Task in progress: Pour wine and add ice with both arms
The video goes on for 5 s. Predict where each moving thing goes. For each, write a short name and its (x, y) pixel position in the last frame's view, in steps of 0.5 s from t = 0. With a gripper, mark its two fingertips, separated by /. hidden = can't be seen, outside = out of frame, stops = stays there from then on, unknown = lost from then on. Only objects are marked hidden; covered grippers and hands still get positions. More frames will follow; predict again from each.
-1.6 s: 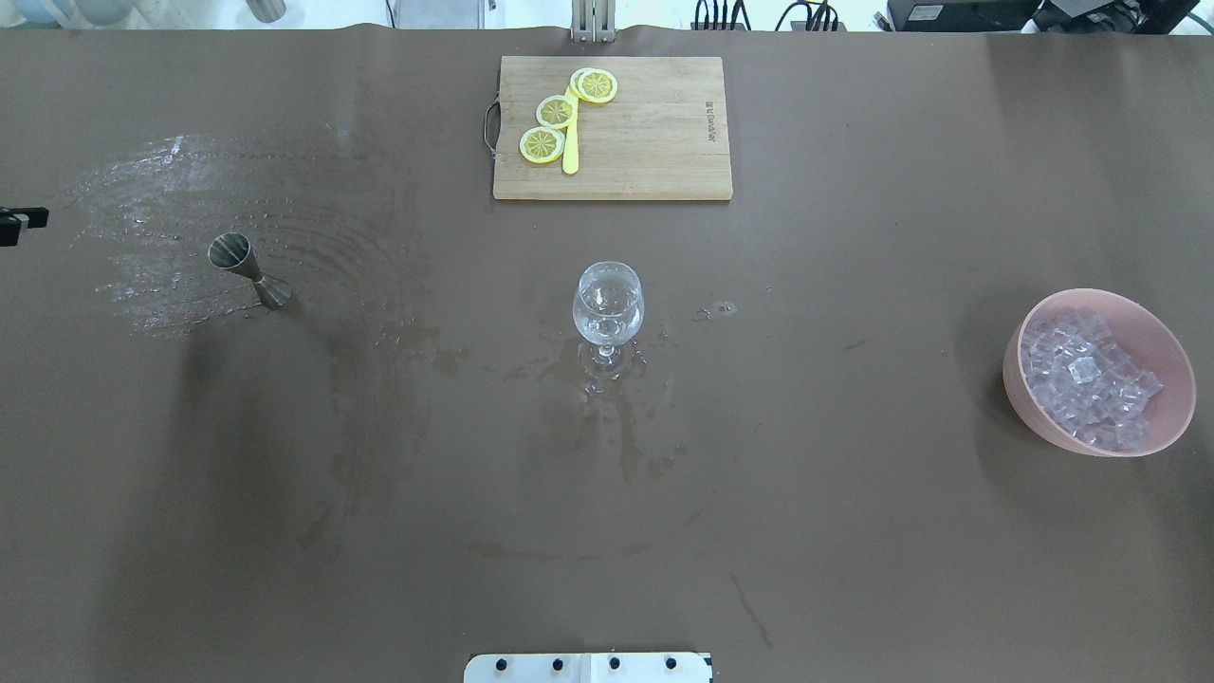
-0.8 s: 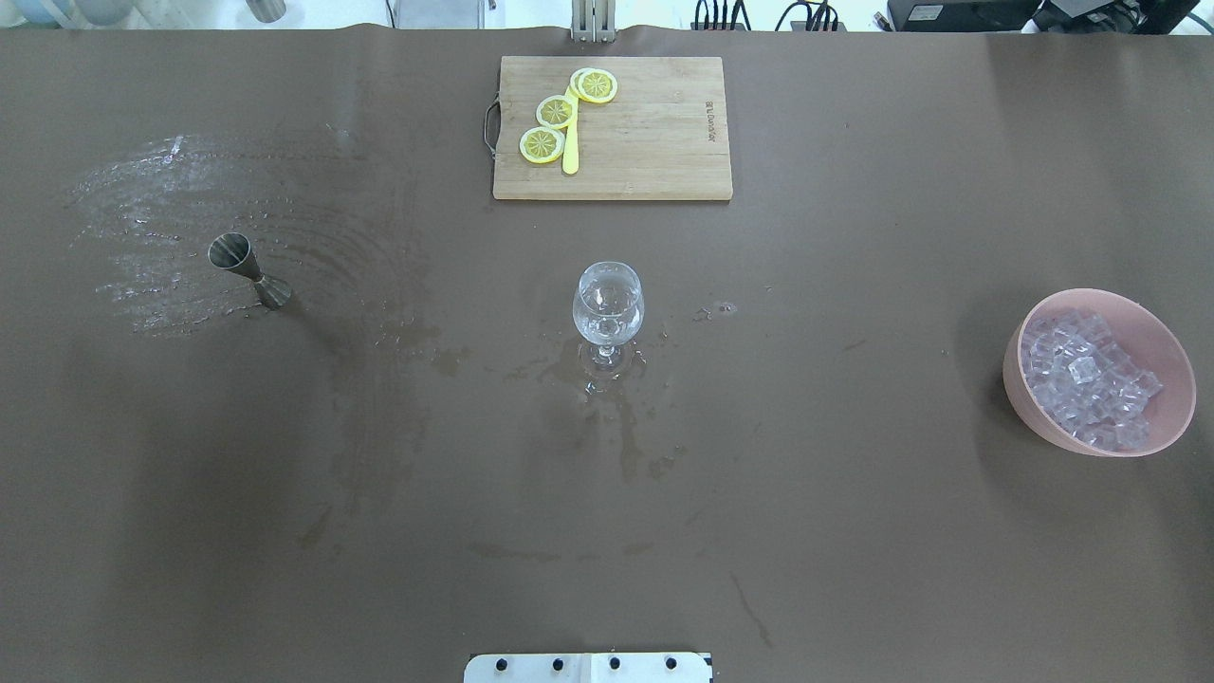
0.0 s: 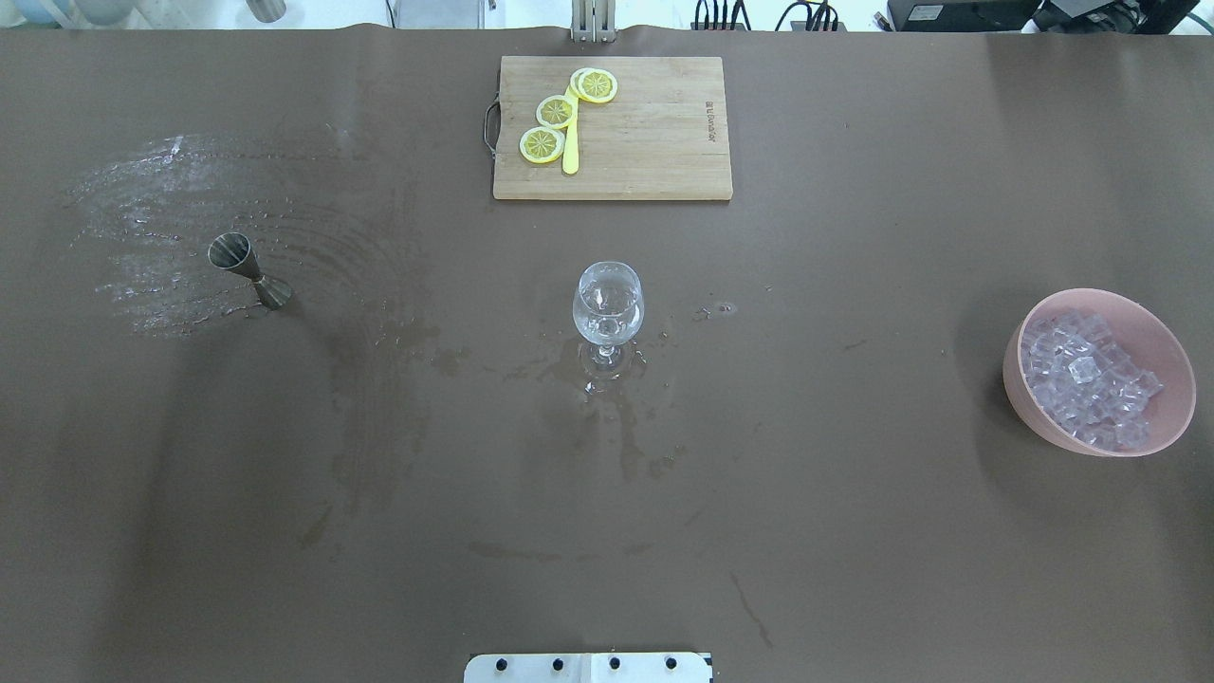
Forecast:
clear ice cube: (1083, 370) (1083, 370) (1083, 370) (1083, 370) (1083, 370) (1083, 370) (1083, 370) (1083, 370) (1080, 369) (1062, 344) (1002, 283)
robot's right gripper: outside outside (1178, 270)/outside (1090, 322)/(1165, 333) (1060, 349)/(1129, 358) (1067, 361)/(1114, 366) (1068, 369)/(1110, 373) (1072, 375)/(1113, 379) (1080, 376)/(1100, 378) (1062, 351)/(1082, 353) (1007, 291)/(1026, 292)

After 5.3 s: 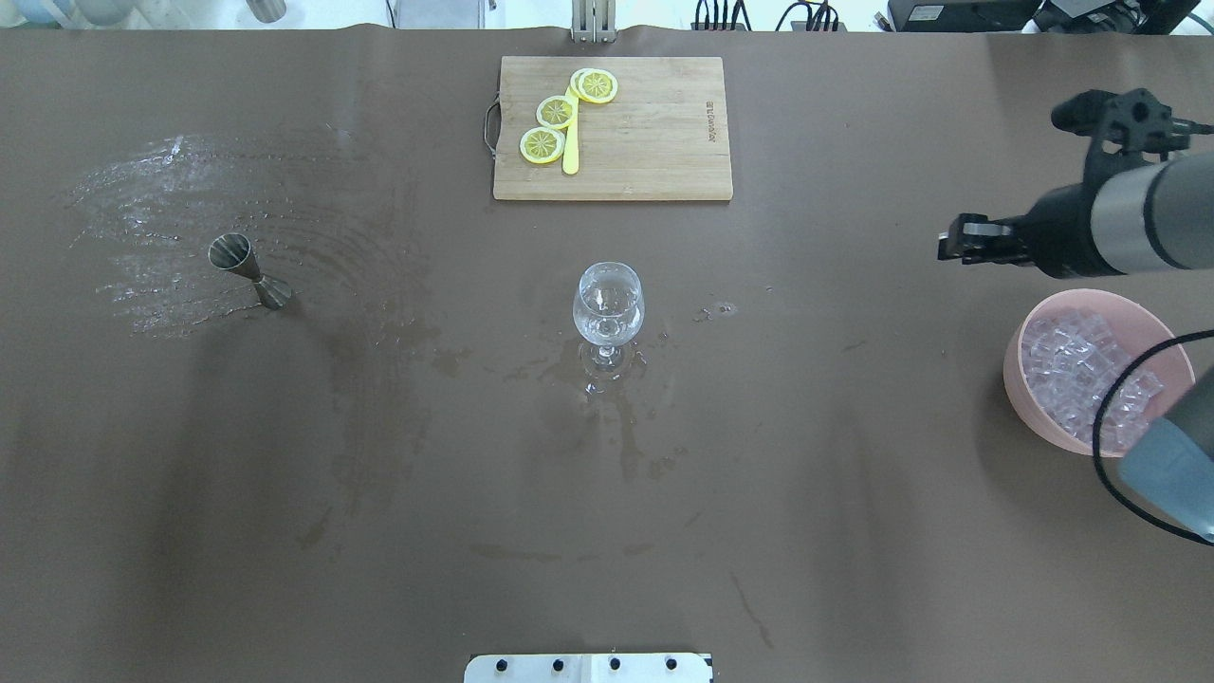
clear ice cube: (945, 243) (803, 254) hidden hidden hidden hidden hidden (607, 315) stops
robot's right gripper: (940, 249)/(959, 252) (791, 240)/(813, 245) (673, 260)/(696, 266) (607, 268)/(629, 274) (599, 286)/(621, 292) (597, 288)/(620, 293) (586, 286)/(634, 297) (571, 281)/(658, 301) (614, 244)/(702, 260) (739, 192)/(826, 195) (943, 151)/(1030, 135)

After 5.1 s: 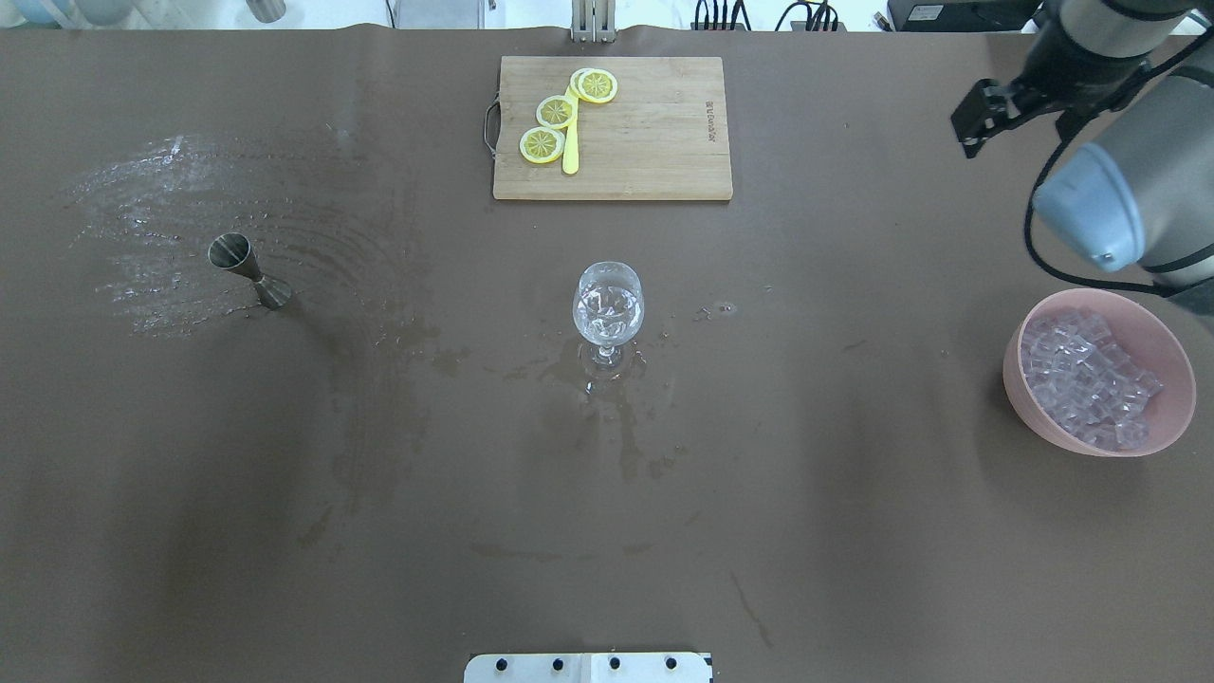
robot's right gripper: (971, 150)/(1058, 132) (1166, 192)/outside outside outside outside outside outside outside outside stops

